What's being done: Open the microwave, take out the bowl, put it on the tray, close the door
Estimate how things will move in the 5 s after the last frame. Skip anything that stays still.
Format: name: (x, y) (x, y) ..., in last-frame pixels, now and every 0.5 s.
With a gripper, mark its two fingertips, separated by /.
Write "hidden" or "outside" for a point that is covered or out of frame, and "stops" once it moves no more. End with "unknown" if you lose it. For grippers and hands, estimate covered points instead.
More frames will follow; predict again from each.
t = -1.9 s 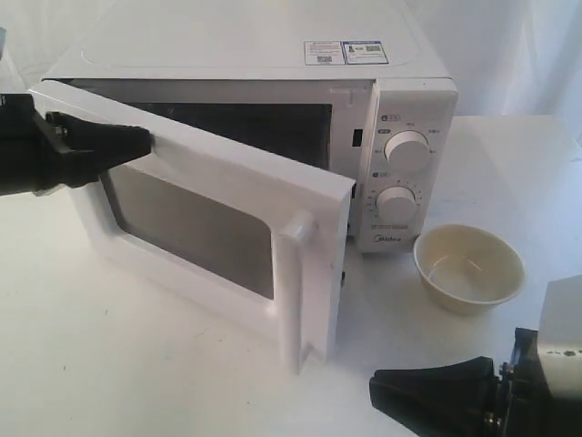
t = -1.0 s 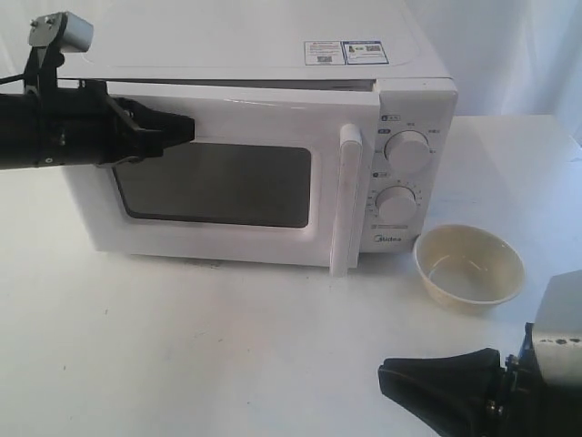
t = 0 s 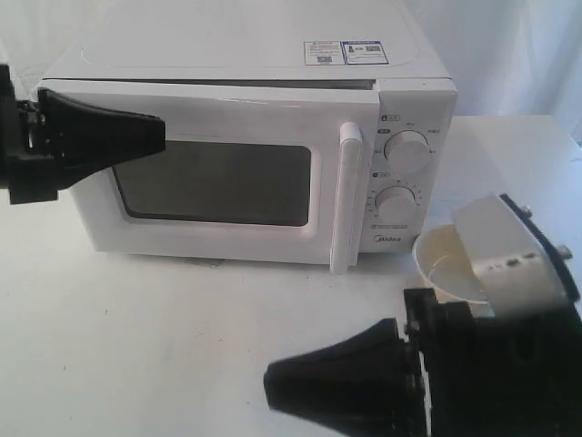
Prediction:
robot's left gripper: (86, 152)/(89, 154) (43, 160)/(46, 162) (32, 170)/(35, 172) (32, 189)/(35, 191) (31, 188)/(35, 190) (32, 188)/(35, 190) (32, 188)/(35, 190) (31, 187)/(34, 189) (30, 186)/(33, 188) outside outside
robot's right gripper: (265, 395)/(265, 394) (173, 367)/(173, 367) (228, 231)/(229, 231) (282, 177)/(282, 177) (307, 120)/(307, 120) (299, 114)/(300, 114) (289, 127)/(289, 127) (295, 140)/(295, 140) (294, 147)/(294, 147) stops

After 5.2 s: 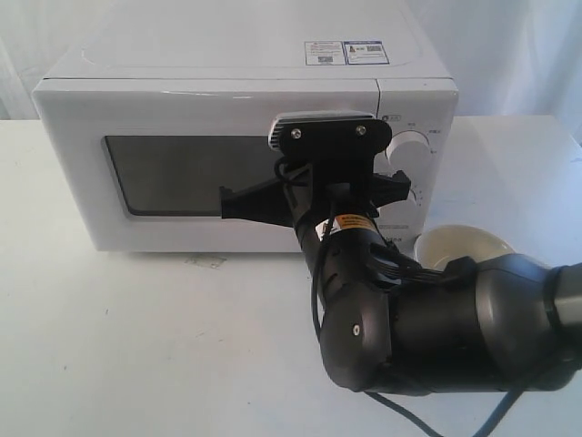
robot's right gripper: (294, 148)/(294, 148) (293, 148)/(293, 148) (293, 148)/(293, 148) (293, 148)/(293, 148) (293, 148)/(293, 148) (279, 186)/(279, 186) (368, 187)/(368, 187) (573, 245)/(573, 245) outside outside outside

